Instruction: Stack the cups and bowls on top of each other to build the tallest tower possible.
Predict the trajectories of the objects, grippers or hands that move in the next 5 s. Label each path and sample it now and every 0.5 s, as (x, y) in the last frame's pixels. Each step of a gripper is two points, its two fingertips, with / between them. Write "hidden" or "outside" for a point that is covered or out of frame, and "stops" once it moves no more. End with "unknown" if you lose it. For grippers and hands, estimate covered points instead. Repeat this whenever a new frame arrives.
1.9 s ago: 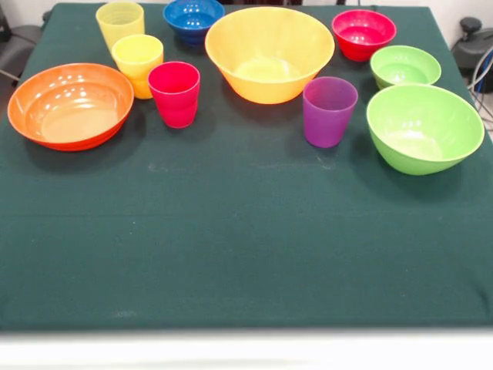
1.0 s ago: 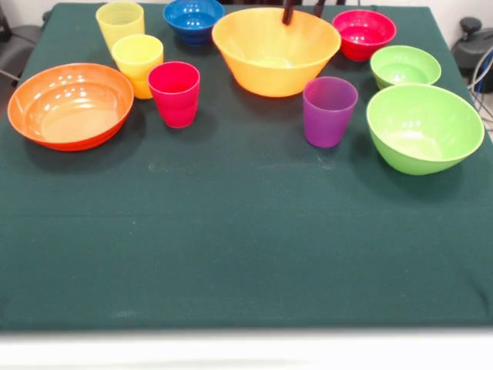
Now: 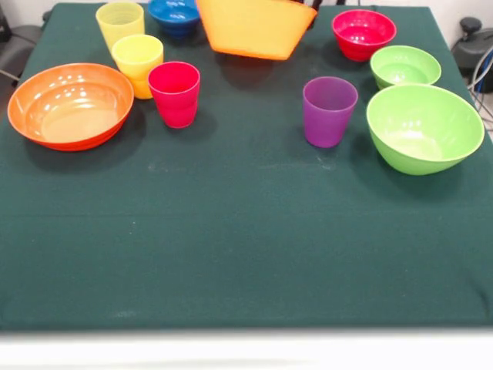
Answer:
large orange bowl: (256, 22) (257, 44) (253, 40) (251, 10) (260, 4) (268, 0) (266, 0) (258, 13) (240, 44) (226, 76) (234, 104)
gripper: (307, 28)/(303, 28) (308, 34)/(305, 34) (307, 14)/(307, 14) outside outside outside outside outside outside (306, 32)/(306, 32) (316, 58)/(316, 58)

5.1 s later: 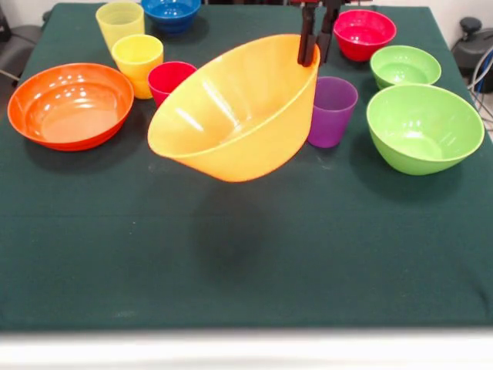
large orange bowl: (236, 109) (230, 139) (230, 175) (282, 247) (277, 248) stops
gripper: (317, 68)/(317, 68) (317, 94)/(317, 94) (330, 111)/(304, 112) (329, 113)/(292, 113) (344, 107)/(309, 108) (336, 37)/(301, 36) (317, 23)/(283, 23) (321, 46)/(290, 49) (328, 68)/(300, 73) (333, 86)/(307, 91) (334, 99)/(308, 105)

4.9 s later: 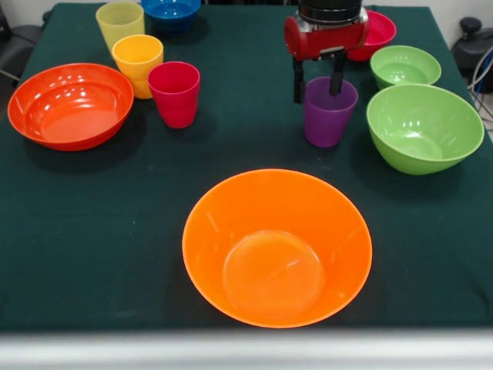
purple cup: (329, 112) (329, 112) (336, 111) (353, 108) (359, 91) (342, 47) (311, 28) (316, 53) (352, 77) (377, 92) (387, 126)
large green bowl: (424, 129) (424, 129) (425, 129) (435, 129) (441, 129) stops
gripper: (335, 95)/(309, 101) (329, 101)/(305, 106) (326, 109)/(316, 112) (338, 116)/(338, 116) (358, 83)/(358, 83) (344, 20)/(344, 20) (284, 18)/(284, 18) (295, 53)/(295, 53) (337, 83)/(337, 83) (361, 99)/(361, 99) (368, 134)/(368, 134)

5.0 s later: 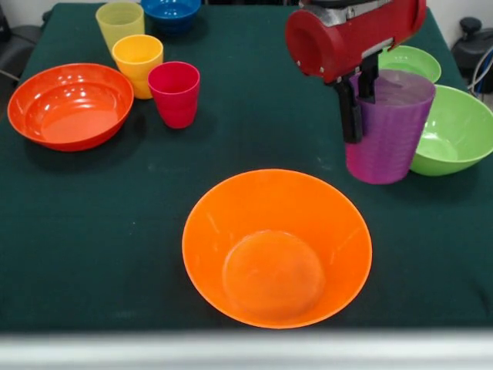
purple cup: (387, 126) (360, 156) (353, 168) (343, 178) (323, 187) (297, 194) (283, 200) (293, 202) (315, 205) (334, 210) (339, 215)
gripper: (368, 134)/(368, 134) (338, 170)/(338, 170) (333, 181)/(333, 181) (325, 191)/(325, 191) (305, 201)/(305, 201) (277, 207)/(277, 207) (261, 215)/(261, 215) (283, 218)/(283, 218) (305, 220)/(305, 220) (324, 226)/(324, 226) (326, 229)/(326, 229)

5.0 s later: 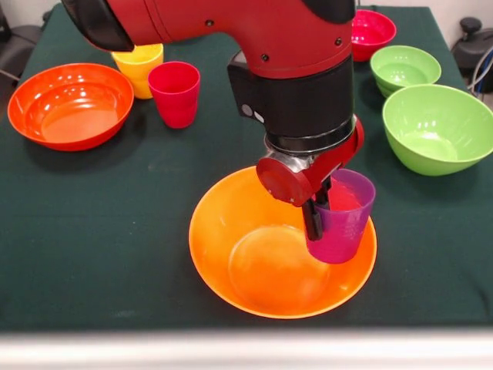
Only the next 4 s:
purple cup: (339, 215) (333, 216) (321, 217) (311, 228) (293, 268) (283, 264) (297, 260) stops
gripper: (326, 229)/(326, 229) (321, 229)/(321, 229) (309, 230)/(309, 230) (299, 232)/(299, 232) (295, 222)/(270, 244) (288, 223)/(263, 245) (286, 223)/(261, 245) (285, 224)/(260, 245) (281, 189)/(257, 210)

